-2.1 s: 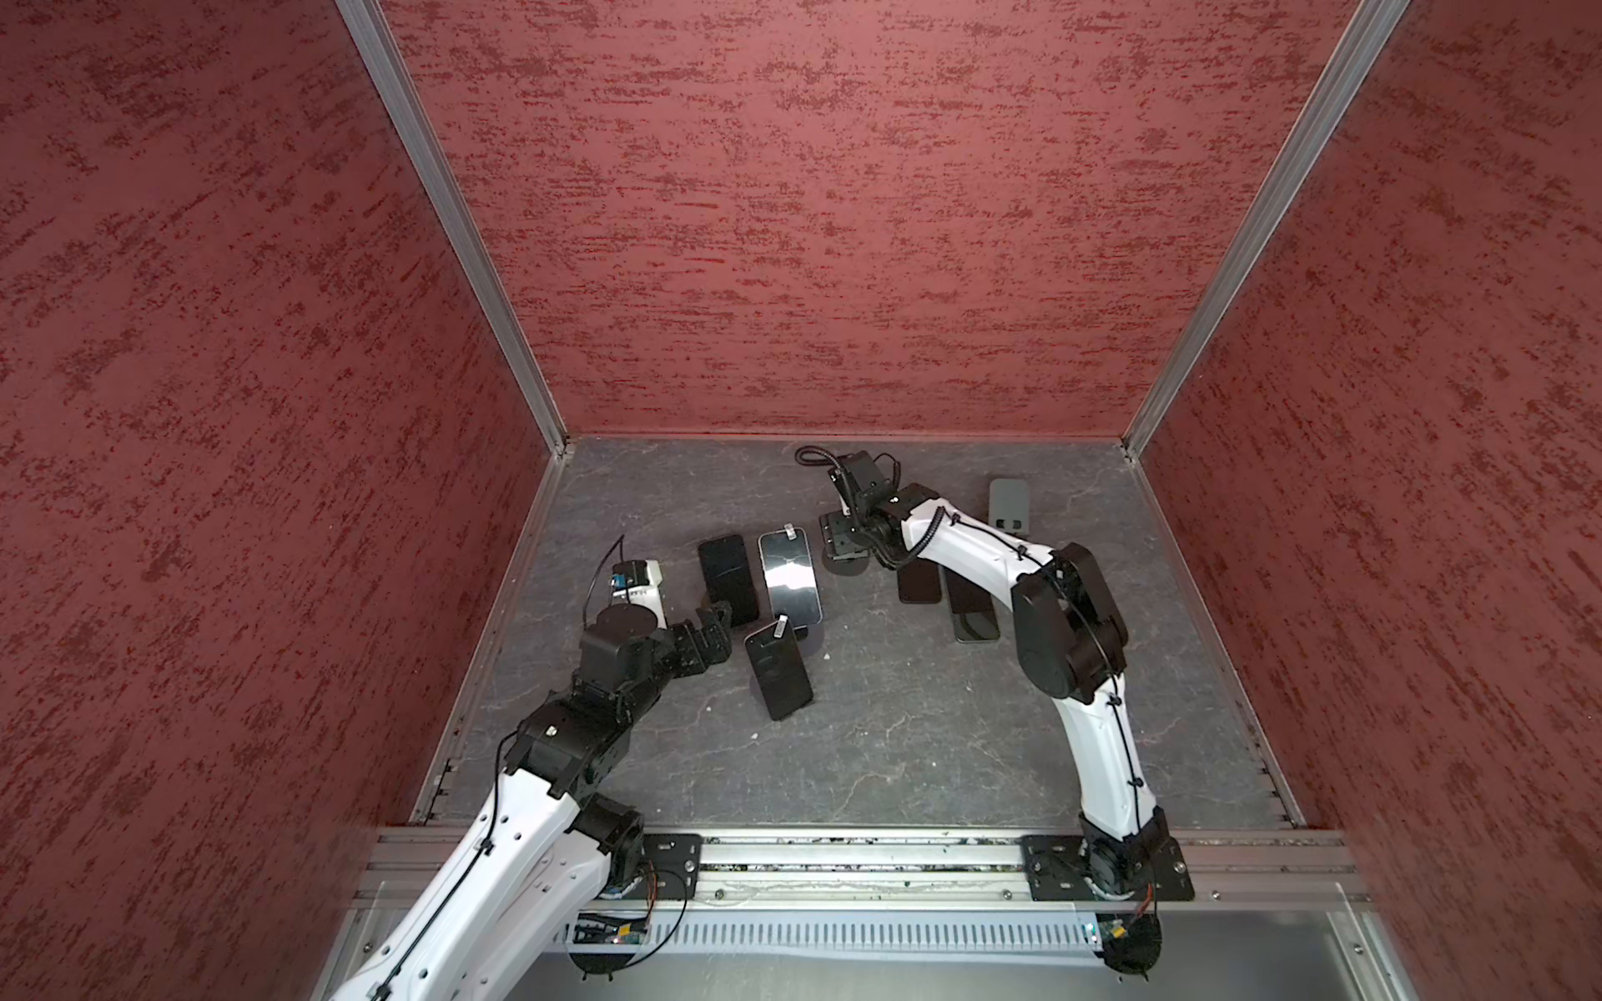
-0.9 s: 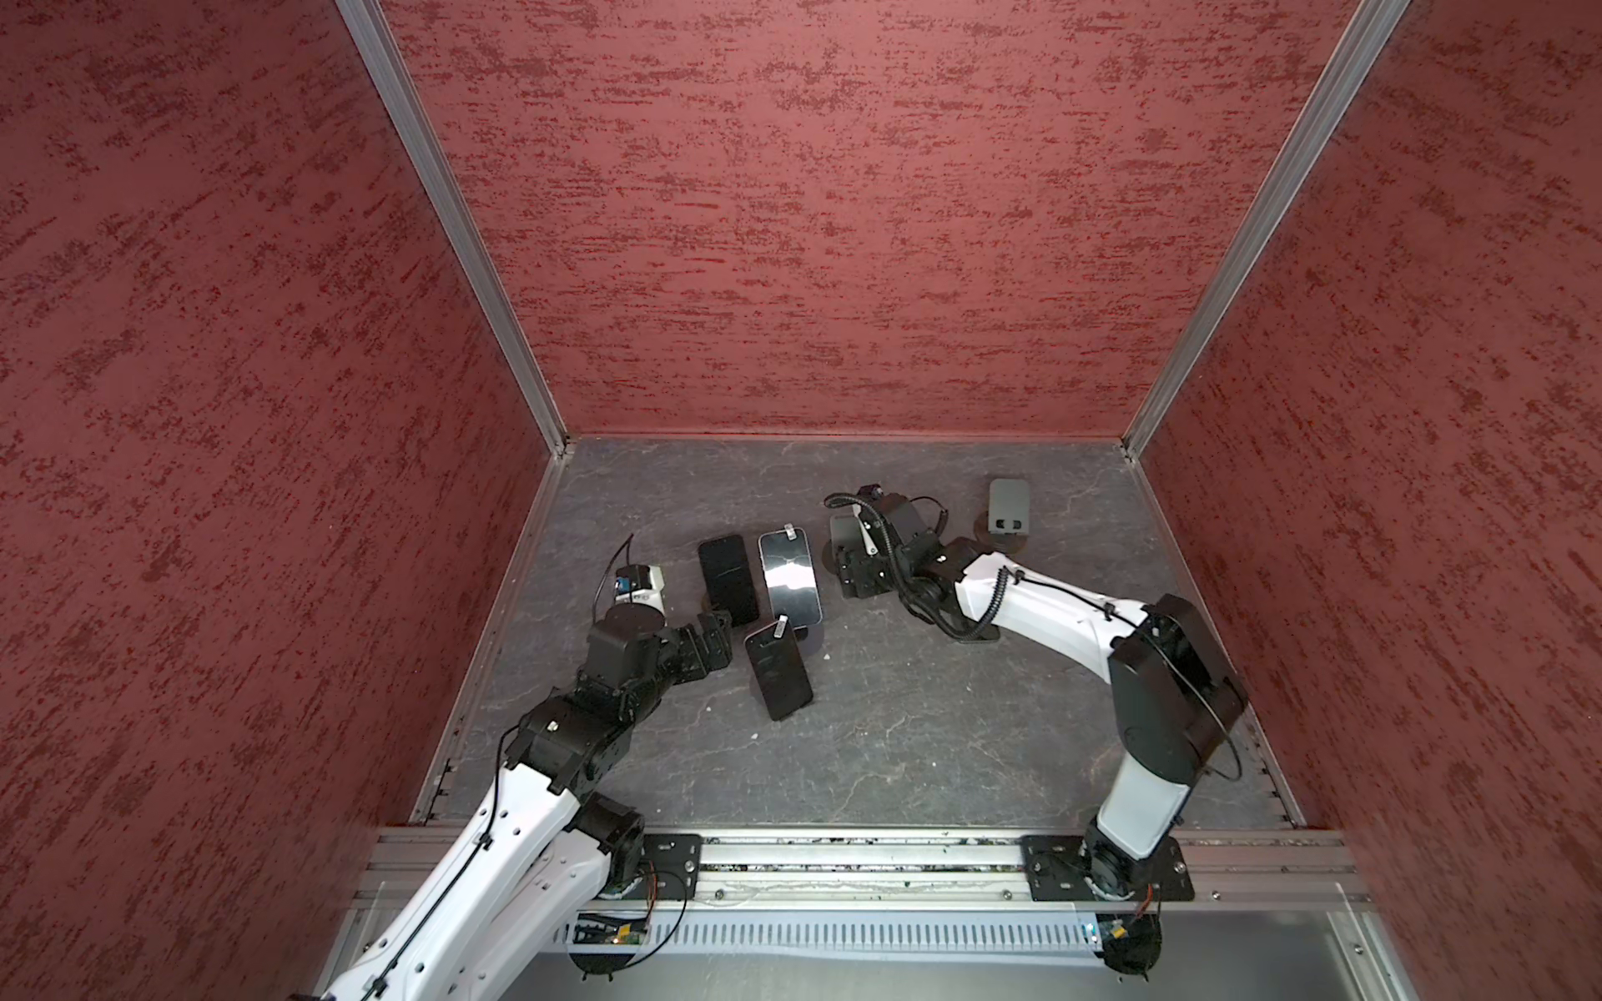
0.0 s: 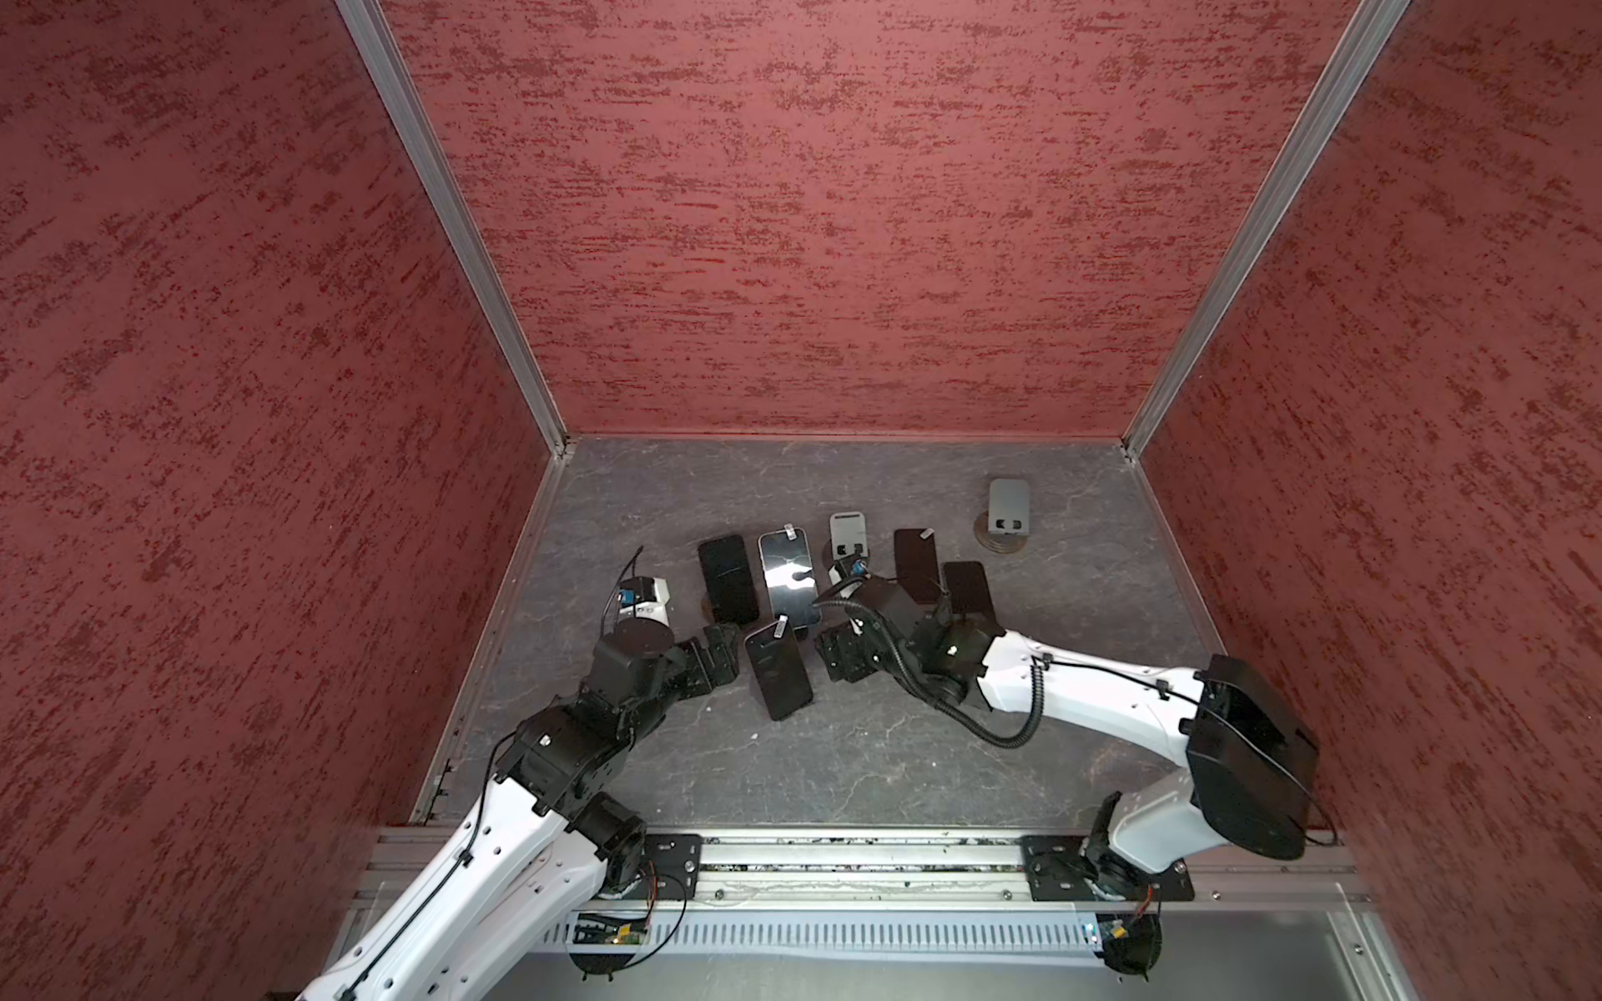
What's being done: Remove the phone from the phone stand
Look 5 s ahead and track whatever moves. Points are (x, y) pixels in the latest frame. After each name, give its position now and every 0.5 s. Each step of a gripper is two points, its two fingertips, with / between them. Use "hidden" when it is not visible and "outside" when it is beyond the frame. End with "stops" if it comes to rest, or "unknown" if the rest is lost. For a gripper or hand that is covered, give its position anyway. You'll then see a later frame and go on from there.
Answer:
black phone: (778, 671) (778, 671) (778, 671) (778, 671) (778, 671) (778, 671) (778, 671) (793, 658) (839, 649) (918, 655) (938, 670)
right gripper: (818, 641)/(834, 678) (786, 673)/(808, 714) (764, 687)/(800, 710) (756, 685)/(806, 679) (756, 682)/(802, 670) (756, 681)/(801, 666) (756, 681)/(801, 666) (771, 668)/(816, 653) (816, 659)/(862, 645) (893, 661)/(941, 653) (913, 672)/(960, 667)

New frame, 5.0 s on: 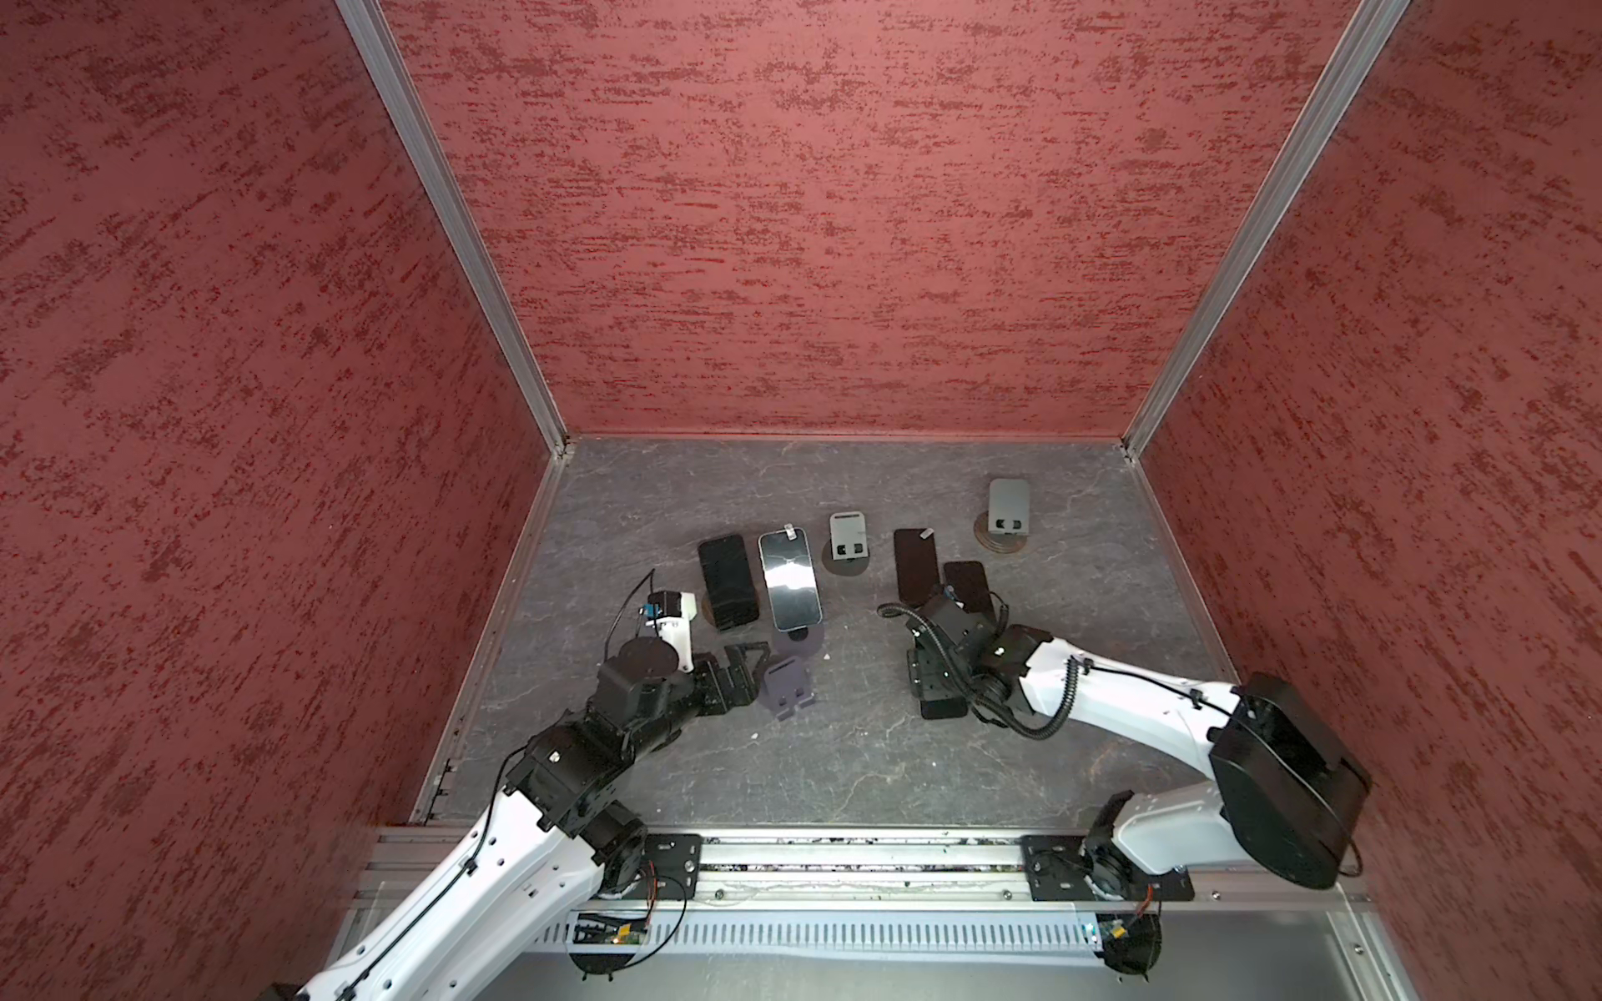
left gripper: (764, 643)/(761, 678) (764, 638)/(761, 676) (762, 641)/(760, 676) (759, 643)/(757, 678) (757, 643)/(756, 678) (756, 643)/(756, 678) (759, 643)/(759, 679) (762, 646)/(762, 684) (772, 651)/(772, 698) (792, 653)/(792, 698) (806, 658)/(811, 699)
right gripper: (914, 673)/(961, 668) (911, 676)/(961, 671) (908, 673)/(958, 668) (901, 668)/(951, 663) (895, 662)/(947, 657) (894, 661)/(946, 656) (893, 661)/(946, 656) (891, 659)/(949, 654) (881, 639)/(946, 634) (885, 623)/(947, 618) (904, 621)/(959, 616)

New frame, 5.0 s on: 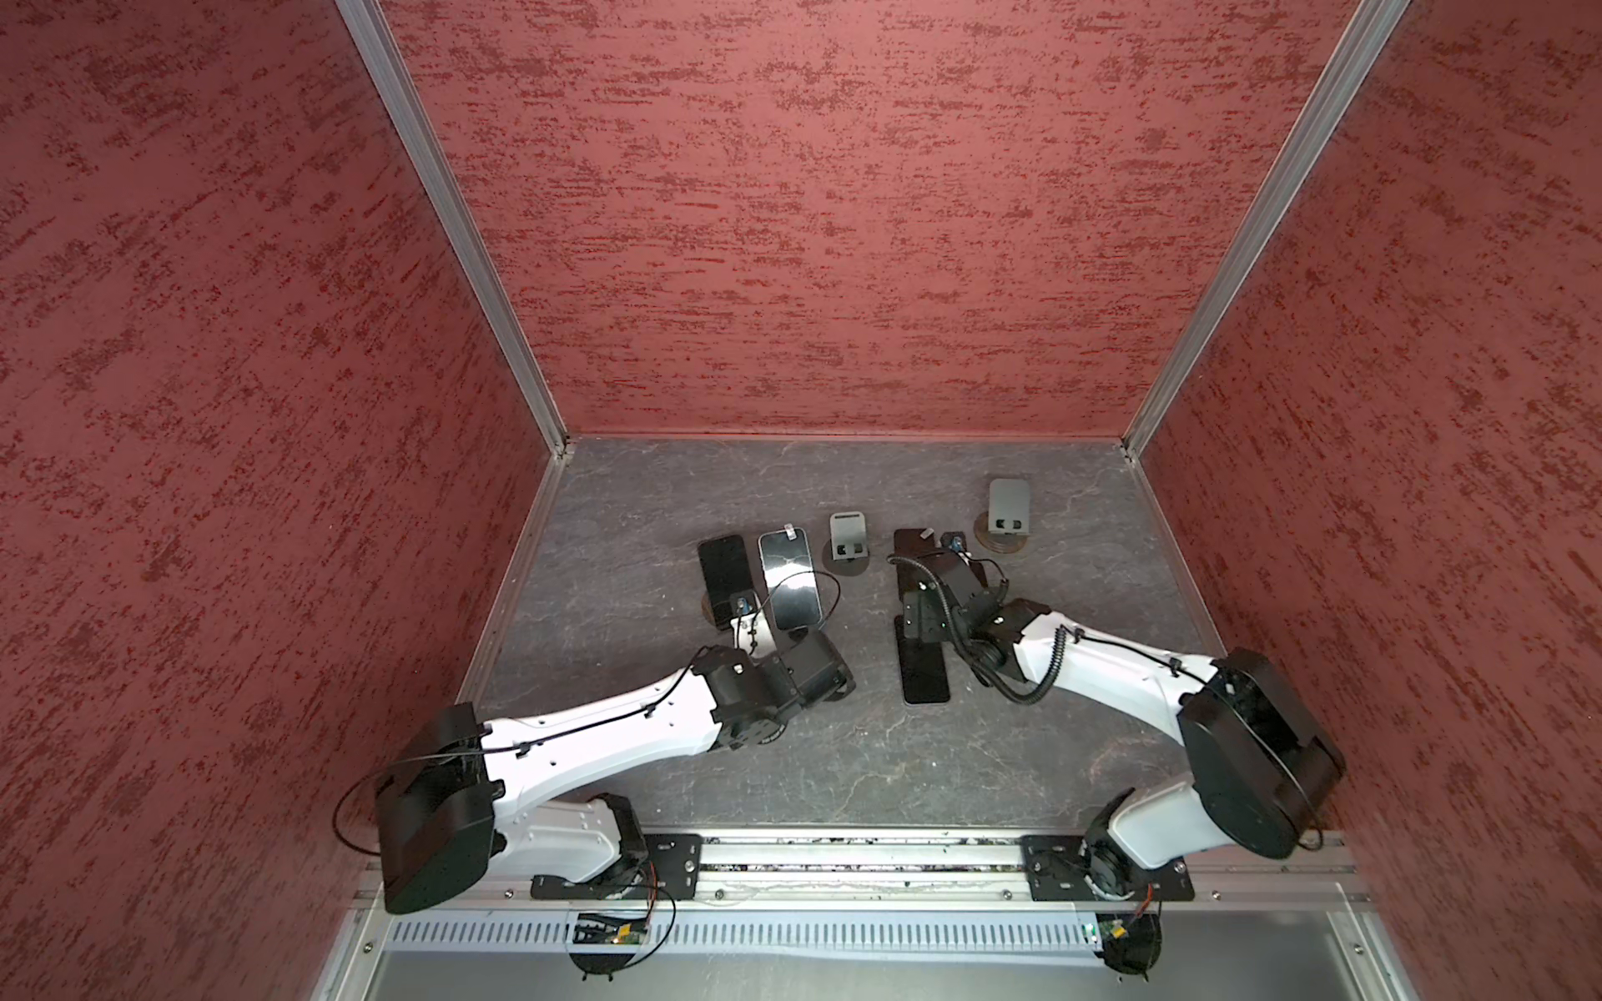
left gripper: (806, 658)/(811, 698) (811, 663)/(816, 703) (811, 668)/(816, 703) (804, 671)/(809, 703) (798, 676)/(804, 698) (793, 681)/(798, 696) (783, 682)/(788, 697) (762, 667)/(768, 682) (705, 624)/(716, 636) (663, 585)/(676, 593) (661, 572)/(676, 578)
right gripper: (904, 621)/(959, 616) (911, 626)/(966, 621) (924, 631)/(974, 626) (929, 626)/(979, 621) (929, 626)/(979, 621) (929, 626)/(979, 621) (928, 626)/(979, 621) (926, 626)/(979, 621) (927, 624)/(979, 620) stops

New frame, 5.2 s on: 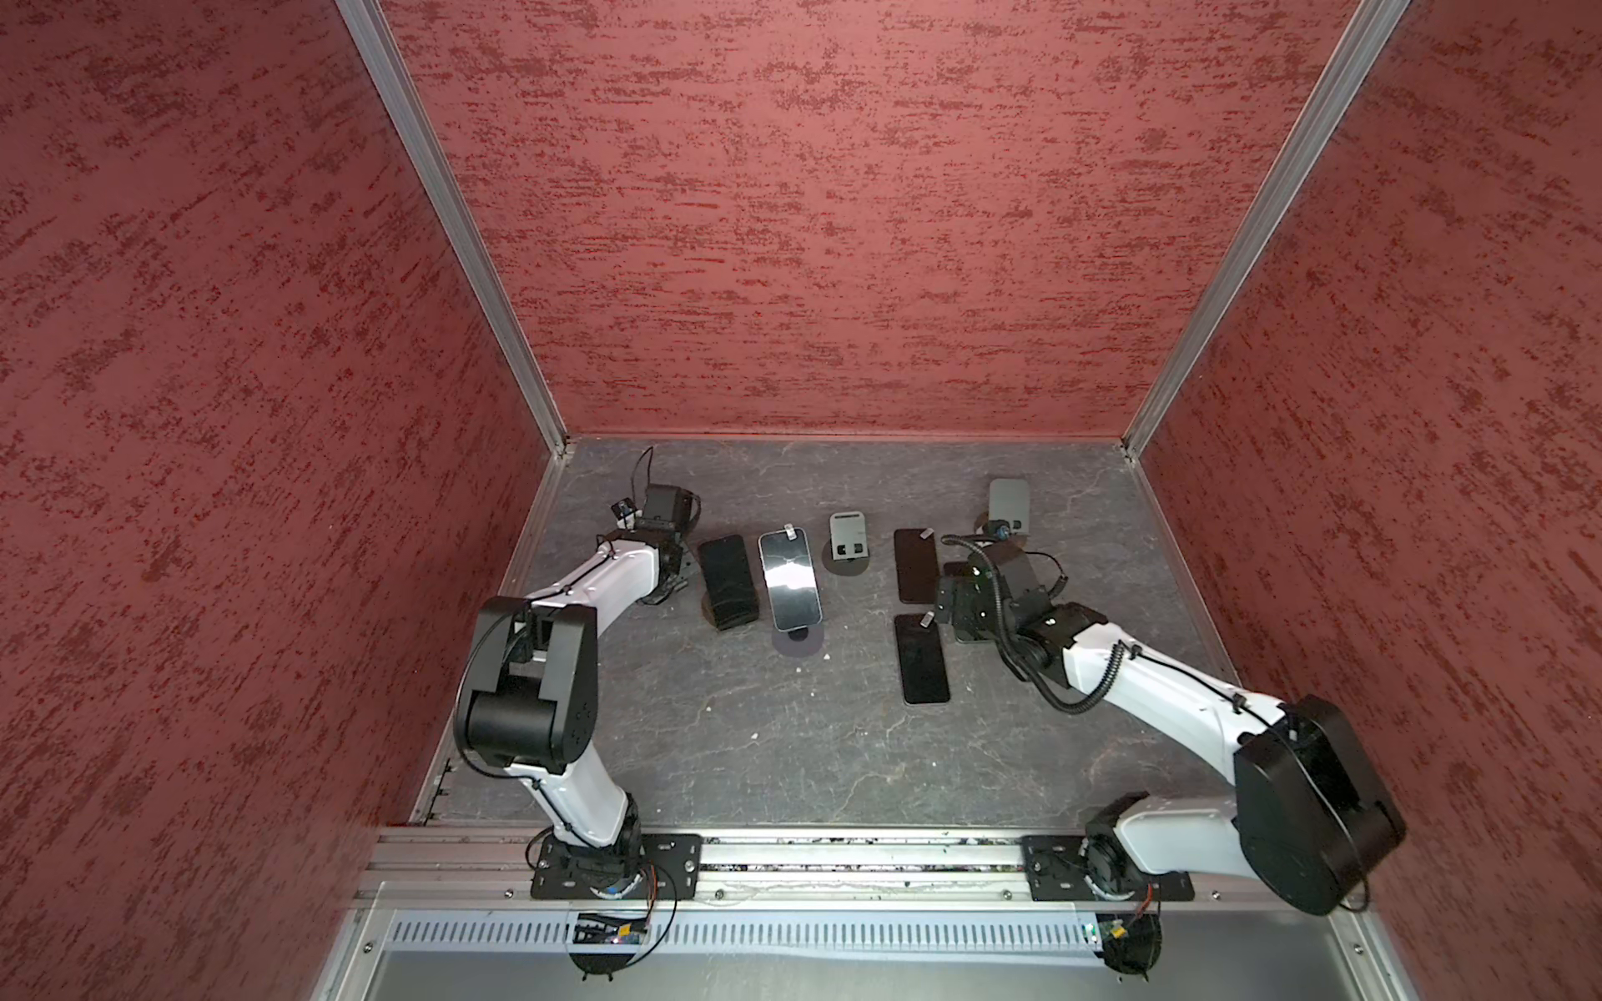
left gripper: (661, 568)/(676, 573) (660, 566)/(677, 571) (653, 562)/(680, 568) (643, 551)/(678, 561) (654, 536)/(662, 580) (711, 578)/(718, 613) (737, 599)/(742, 637) (723, 620)/(740, 636) stops
right gripper: (939, 616)/(986, 616) (939, 613)/(986, 616) (939, 613)/(986, 616) (939, 613)/(986, 616) (925, 610)/(972, 612) (904, 593)/(951, 596) (857, 591)/(902, 591) (805, 585)/(853, 585) (774, 584)/(828, 582) stops

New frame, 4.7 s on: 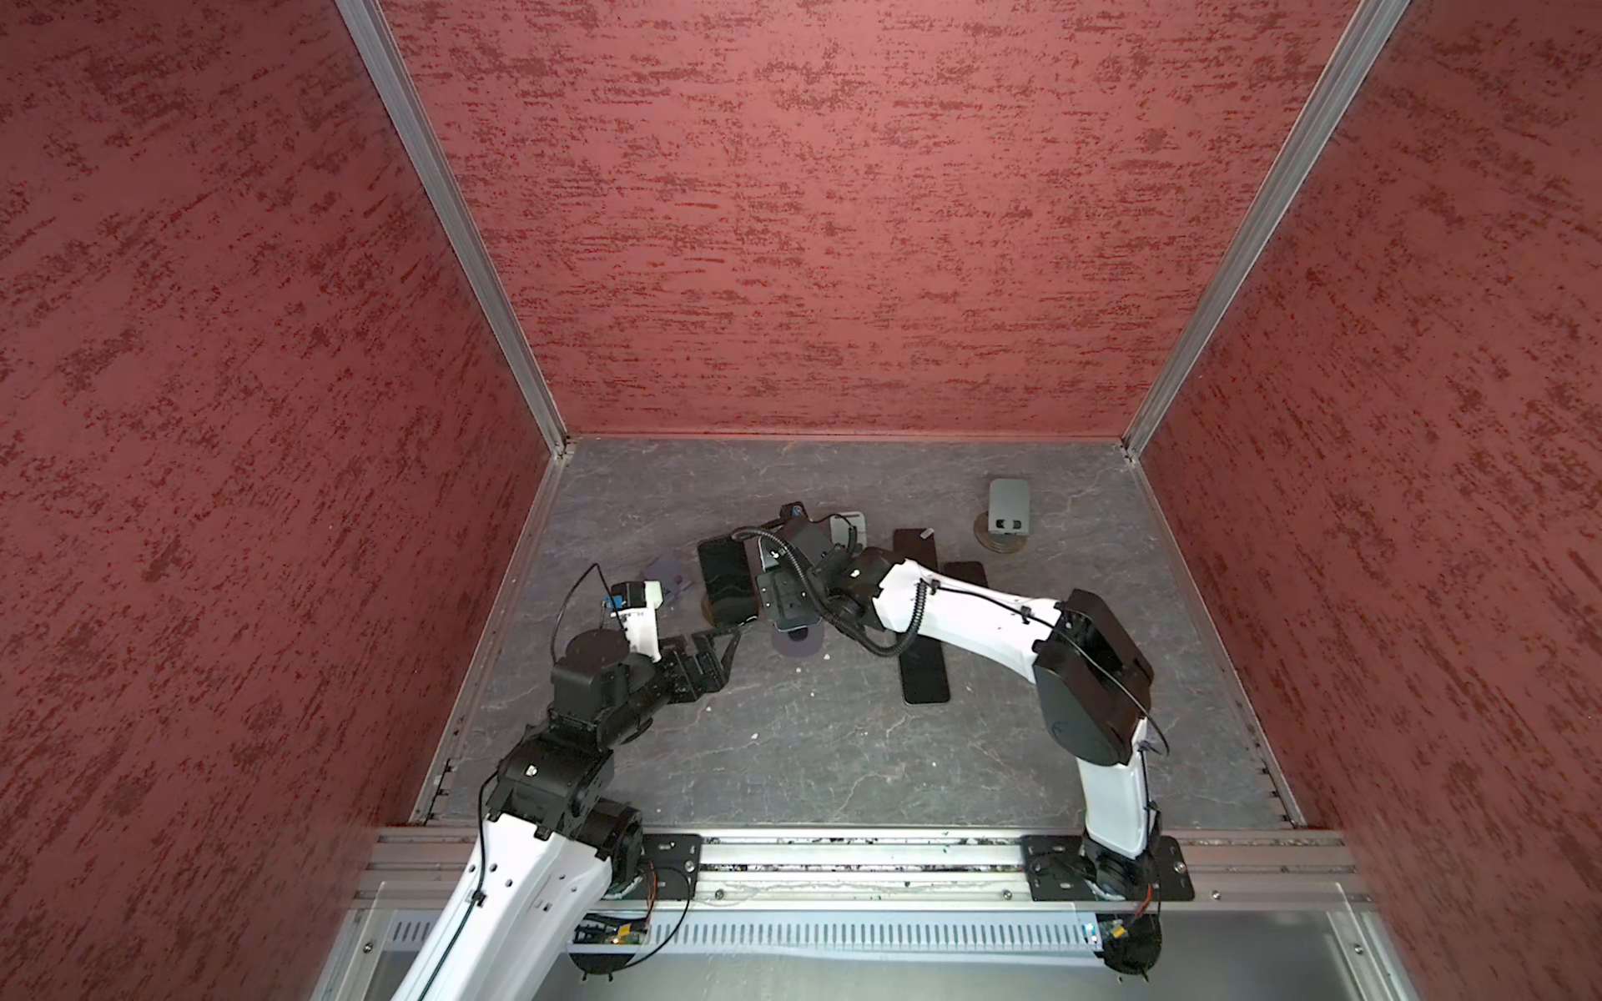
phone with glossy screen: (789, 576) (789, 576) (789, 576) (789, 574) (804, 568) (831, 564) (906, 570) (960, 581) (1003, 593) (1032, 609) (1042, 618)
right gripper: (761, 586)/(818, 581) (763, 588)/(816, 581) (764, 588)/(816, 581) (764, 584)/(816, 577) (780, 581)/(830, 573) (808, 579)/(856, 572) (884, 585)/(929, 580) (938, 594)/(983, 589) (981, 604)/(1026, 599) (1008, 615)/(1056, 614) (1017, 621)/(1067, 623)

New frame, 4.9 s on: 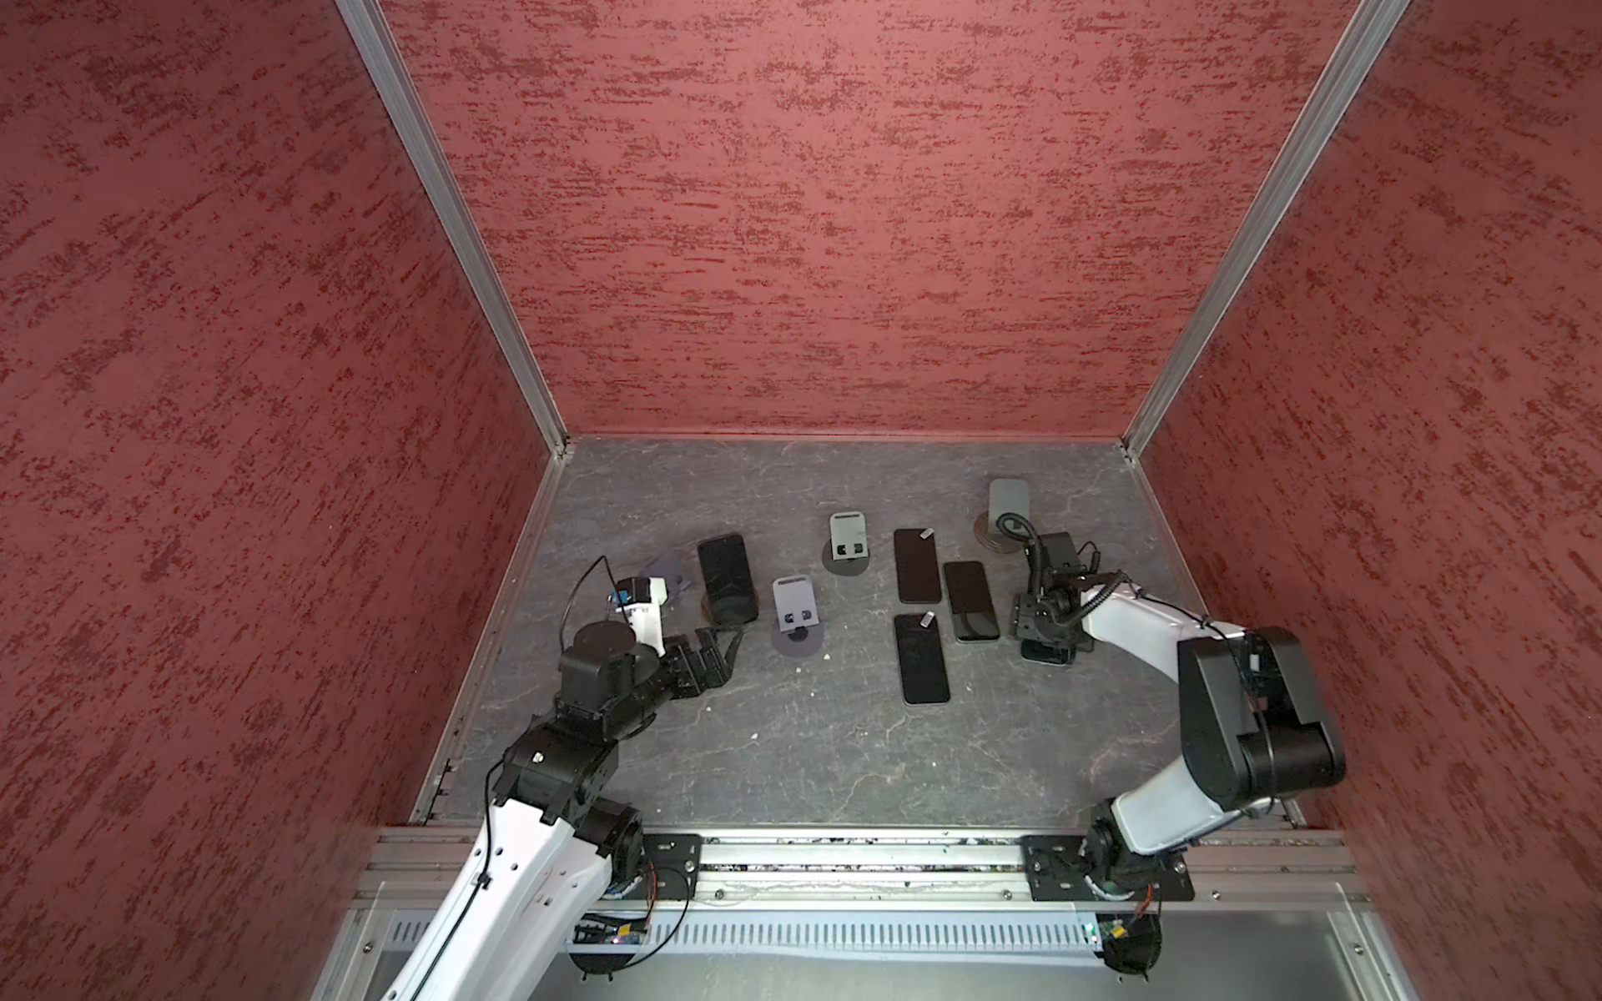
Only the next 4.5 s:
phone with glossy screen: (1044, 621) (1031, 604) (1021, 591) stops
right gripper: (1019, 623)/(1069, 626) (1008, 608)/(1055, 608) (999, 596)/(1044, 593) (997, 596)/(1042, 593) (992, 596)/(1037, 593) (991, 596)/(1037, 593) (990, 596)/(1040, 593) (991, 596)/(1045, 593) (1003, 581)/(1034, 561) (998, 564)/(1009, 528)

